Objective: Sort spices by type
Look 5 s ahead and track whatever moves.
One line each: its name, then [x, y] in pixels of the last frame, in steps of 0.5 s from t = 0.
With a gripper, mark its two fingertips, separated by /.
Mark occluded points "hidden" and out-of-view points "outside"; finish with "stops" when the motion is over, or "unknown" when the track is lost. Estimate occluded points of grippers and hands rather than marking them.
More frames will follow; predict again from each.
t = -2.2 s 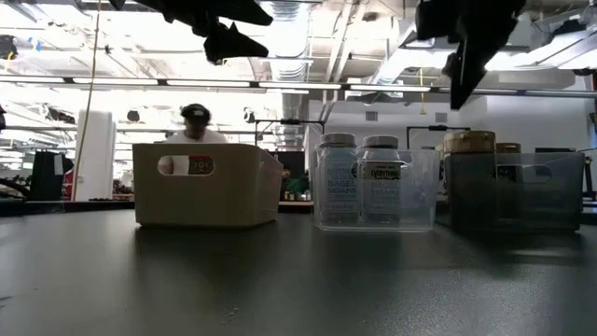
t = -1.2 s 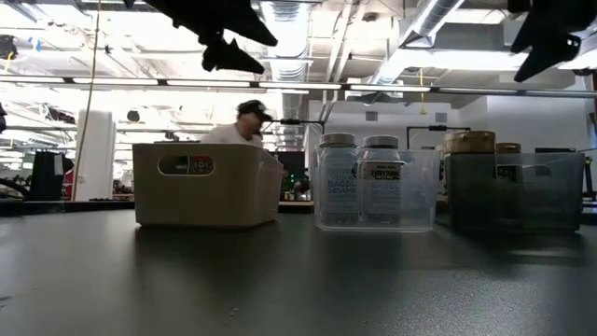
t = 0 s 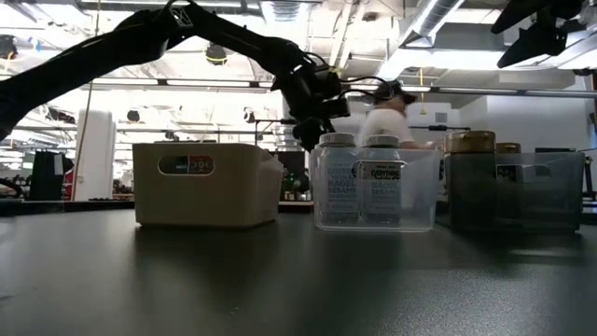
red spice tin: hidden hidden [321, 189] [319, 140] [287, 73] [235, 73] [202, 110] [198, 139] [194, 168] [194, 180] [196, 182]
robot's left gripper: [336, 169]/[329, 170] [334, 176]/[320, 178] [331, 189]/[320, 192] [325, 141]/[320, 140] [287, 67]/[286, 56] [226, 72]/[221, 62] [214, 112]/[200, 104] [216, 161]/[198, 159] [208, 173]/[191, 171] [219, 175]/[201, 173] [215, 176]/[199, 174]

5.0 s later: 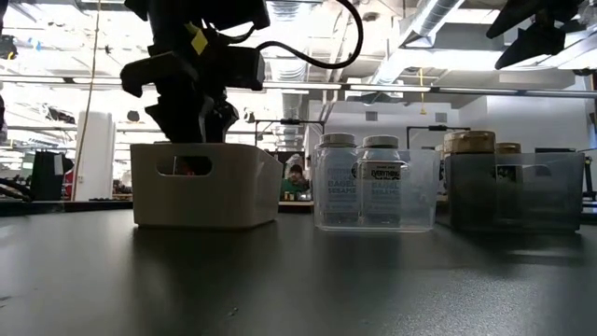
robot's left gripper: [215, 176]/[199, 174] [211, 176]/[195, 173] [213, 176]/[197, 172] [215, 176]/[195, 172] [225, 134]/[211, 121] [228, 95]/[213, 74] [229, 95]/[212, 75] [226, 109]/[212, 92] [229, 109]/[212, 94] [234, 112]/[216, 102] [232, 119]/[214, 110]
robot's right gripper: [486, 38]/[494, 69] [486, 38]/[494, 69] [486, 38]/[494, 69] [486, 38]/[494, 69] [486, 38]/[494, 69] [486, 37]/[496, 70] [485, 38]/[498, 72] [484, 39]/[494, 71] [491, 66]/[508, 91] [534, 107]/[584, 114] [553, 156]/outside

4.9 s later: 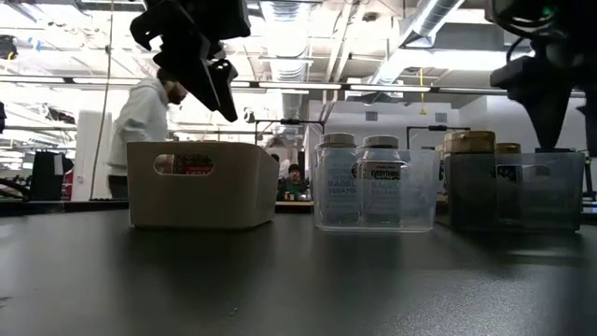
gold-lidded spice jar: [470, 180] [470, 180] [484, 179] [482, 179] [479, 178] stops
gold-lidded spice jar: [452, 183] [452, 183] [453, 183] [447, 182] [441, 182] stops
robot's left gripper: [232, 119]/[214, 109] [235, 121]/[219, 113] [235, 121]/[218, 114] [235, 121]/[219, 113] [235, 121]/[219, 113] [235, 121]/[218, 113] [222, 89]/[211, 75] [178, 81]/[164, 62] [171, 89]/[159, 72] [162, 98]/[148, 83] [164, 105]/[151, 90]
robot's right gripper: [550, 148]/outside [564, 171]/outside [572, 172]/[577, 172] [567, 171]/[572, 172] [563, 170]/[571, 171] [558, 164]/[582, 167] [524, 98]/[539, 105] [530, 91]/[525, 97] [521, 92]/[512, 96] [507, 86]/[499, 92] [475, 32]/[465, 43]

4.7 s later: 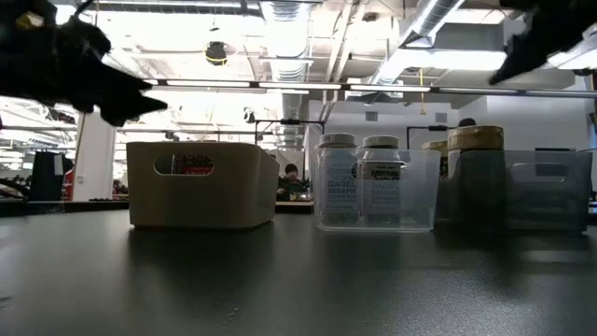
robot's left gripper: [164, 107]/[150, 90] [164, 105]/[151, 90] [164, 106]/[150, 91] [164, 108]/[150, 92] [164, 109]/[150, 94] [161, 124]/[145, 114] [161, 85]/[142, 69] [158, 98]/[139, 81] stops
robot's right gripper: [500, 78]/[492, 85] [468, 54]/[458, 64] [450, 61]/[441, 69] [475, 71]/[465, 79] [486, 71]/[473, 80] [481, 77]/[470, 85] [481, 78]/[470, 86] [481, 79]/[470, 88] [478, 100]/[466, 106] [478, 105]/[466, 111] [477, 105]/[466, 111]

